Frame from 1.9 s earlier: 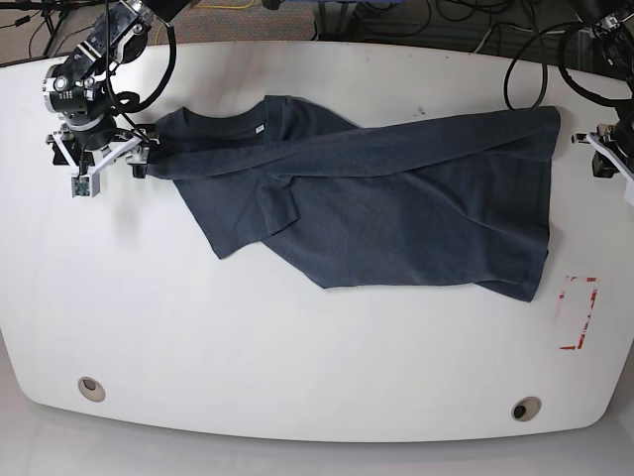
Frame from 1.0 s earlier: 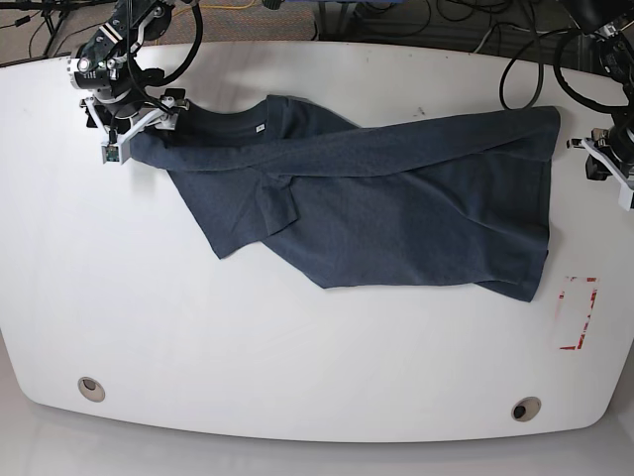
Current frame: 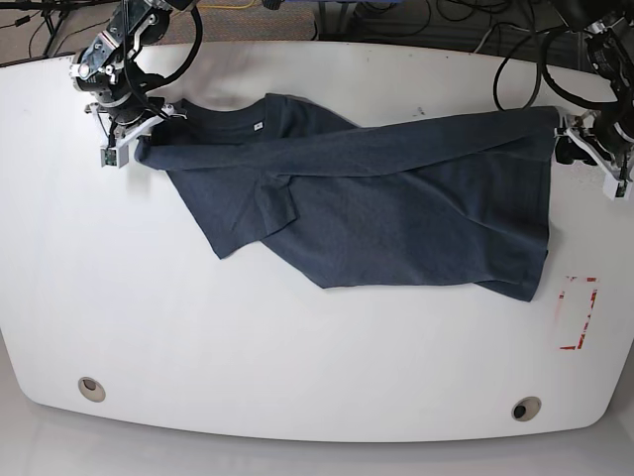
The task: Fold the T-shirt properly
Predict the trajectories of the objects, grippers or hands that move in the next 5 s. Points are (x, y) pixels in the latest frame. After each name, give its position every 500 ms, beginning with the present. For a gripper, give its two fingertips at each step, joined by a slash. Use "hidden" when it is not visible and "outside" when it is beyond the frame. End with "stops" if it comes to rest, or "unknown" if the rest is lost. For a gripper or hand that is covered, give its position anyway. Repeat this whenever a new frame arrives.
dark blue T-shirt: (369, 193) (369, 193) (369, 193) (369, 193) (367, 194) (354, 198) (342, 222) (394, 264) (454, 284) (445, 274) (438, 268)
robot's left gripper: (584, 165)/(562, 164) (568, 157)/(544, 155) (552, 139)/(528, 136) (554, 138)/(532, 136) (538, 139)/(536, 139) (546, 202)/(544, 202) (599, 315)/(597, 315) (606, 408)/(604, 408) (616, 416)/(615, 417) (609, 363)/(607, 363) (629, 276)/(628, 276)
robot's right gripper: (155, 141)/(152, 140) (157, 141)/(151, 140) (158, 141)/(151, 140) (158, 141)/(151, 141) (157, 142)/(151, 141) (139, 156)/(132, 155) (116, 218)/(108, 218) (92, 303)/(83, 305) (100, 310)/(91, 312) (160, 274)/(152, 275) (244, 260)/(211, 265)

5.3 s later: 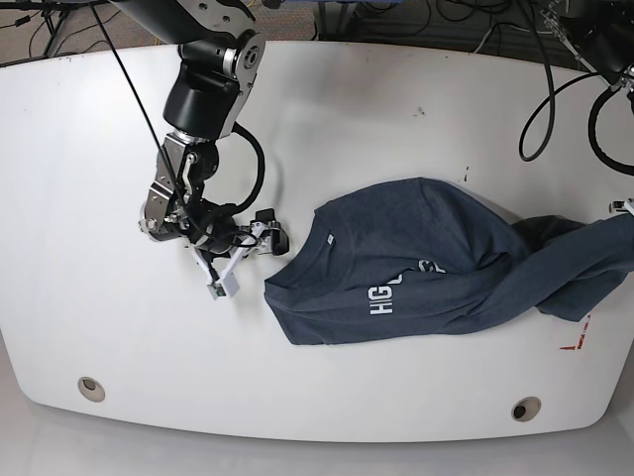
dark blue T-shirt: (437, 267) (440, 265) (442, 263) (445, 260) (443, 252) (423, 223) (402, 193) (390, 179) (390, 182) stops
robot's left gripper: outside outside outside outside outside outside outside (625, 225)/(624, 224) stops
robot's right gripper: (277, 254)/(242, 258) (321, 243)/(286, 252) (352, 223)/(319, 235) (364, 213)/(356, 217) (350, 205)/(348, 206) (286, 175)/(284, 176) (258, 126)/(256, 128) (241, 119)/(224, 132) (206, 176)/(166, 192) (190, 224)/(154, 229) (204, 266)/(173, 264)

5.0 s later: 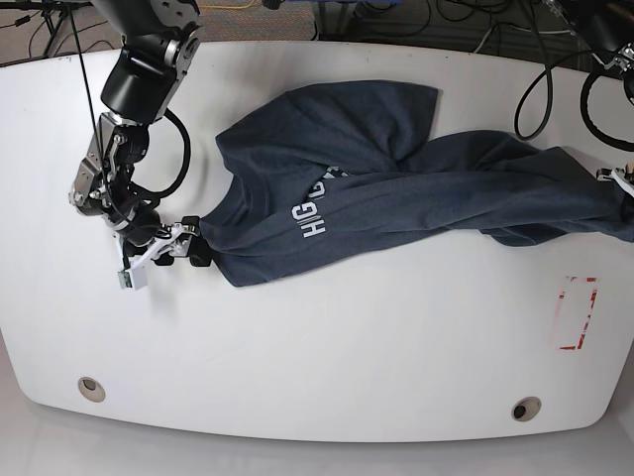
dark blue T-shirt: (392, 185) (392, 185) (392, 185) (382, 188) (371, 194) (359, 211) (325, 286) (293, 398) (299, 375) (315, 314) (330, 247)
robot's left gripper: (627, 224)/(625, 224) (628, 225)/(626, 225) (628, 226)/(626, 225) (624, 226)/(622, 226) (616, 243)/(614, 243) (592, 305)/(590, 305) (584, 405)/(582, 405) outside (594, 467)/(592, 467) (581, 331)/(580, 330) (582, 231)/(581, 231)
robot's right gripper: (204, 266)/(173, 264) (229, 262)/(199, 260) (251, 257)/(224, 256) (228, 248)/(226, 248) (207, 237)/(205, 238) (153, 261)/(151, 262) (92, 345)/(90, 346) (36, 447)/(34, 448) (6, 416)/(3, 417) (86, 252)/(83, 252) (145, 164)/(143, 165)

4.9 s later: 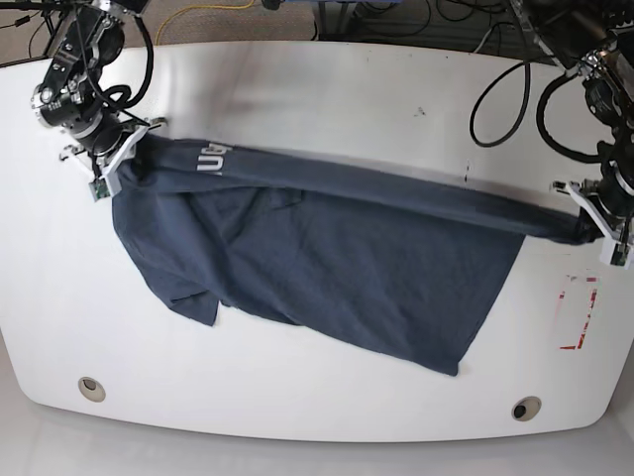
dark blue T-shirt: (329, 251) (332, 232) (330, 228) (326, 225) (325, 223) (325, 223) (324, 222) stops
robot's left gripper: (582, 247)/(581, 247) (591, 197)/(590, 197) (585, 206)/(584, 206) (557, 242)/(556, 242) (539, 241)/(539, 240) (545, 236)/(544, 236) (561, 252)/(534, 245) (571, 285)/(541, 274) (537, 245)/(516, 237) (517, 231)/(500, 225) (523, 210)/(506, 205)
robot's right gripper: (138, 177)/(136, 177) (151, 132)/(149, 133) (152, 122)/(150, 123) (152, 121)/(150, 121) (151, 121)/(149, 121) (151, 121)/(148, 121) (155, 123)/(110, 132) (119, 137)/(73, 142) (126, 134)/(111, 135) (126, 124)/(116, 124) (131, 127)/(121, 126)

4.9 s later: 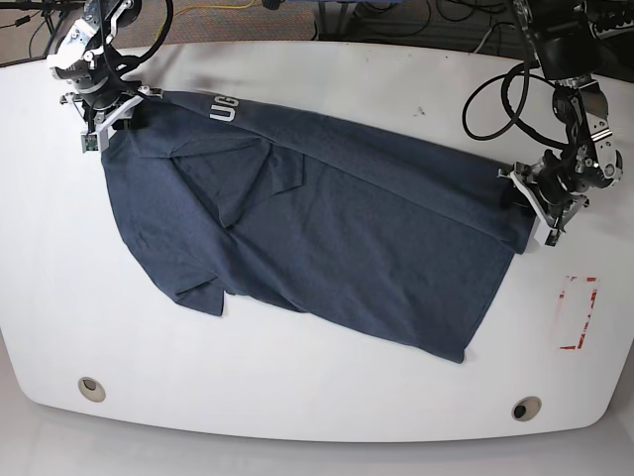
dark blue T-shirt: (323, 222) (331, 202) (338, 180) (338, 159) stops
robot's left gripper: (522, 216)/(505, 210) (541, 187)/(524, 183) (558, 145)/(541, 140) (560, 116)/(542, 111) (567, 137)/(548, 131) (574, 168)/(554, 162) (579, 181)/(559, 175) (581, 192)/(561, 186) (582, 225)/(563, 222) stops
robot's right gripper: (132, 125)/(122, 125) (132, 121)/(122, 121) (131, 102)/(120, 102) (128, 97)/(118, 97) (111, 110)/(100, 111) (164, 153)/(130, 161) (218, 169)/(185, 182) (212, 210)/(178, 221) (193, 248)/(163, 254) (190, 251)/(162, 253) (197, 255)/(196, 256)

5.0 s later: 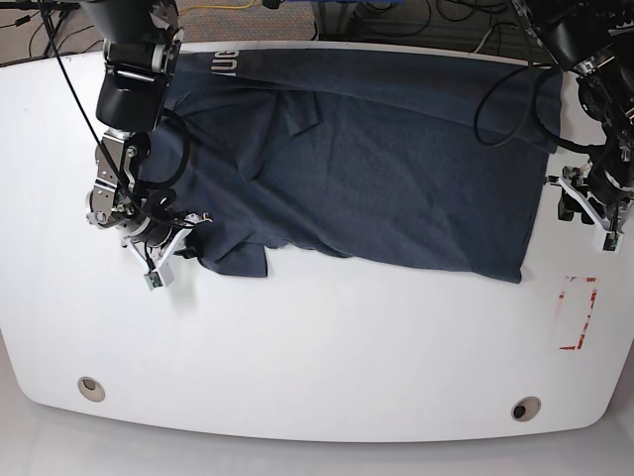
dark blue T-shirt: (335, 157) (325, 167) (325, 167) (325, 167) (325, 167) (325, 167) (325, 168) (323, 173) (321, 181) (320, 189) (320, 194)
robot's left gripper: (581, 224)/(563, 221) (579, 216)/(560, 213) (568, 213)/(549, 209) (568, 214)/(549, 210) (568, 213)/(550, 209) (568, 213)/(550, 209) (568, 213)/(549, 209) (568, 213)/(549, 209) (560, 213)/(541, 208) stops
robot's right gripper: (197, 255)/(196, 256) (176, 270)/(175, 270) (189, 285)/(163, 291) (231, 284)/(197, 299) (246, 279)/(213, 290) (234, 283)/(232, 284) (219, 292)/(218, 293) (193, 317)/(192, 317) (190, 339)/(188, 339) (200, 332)/(163, 342) (181, 252)/(141, 267)

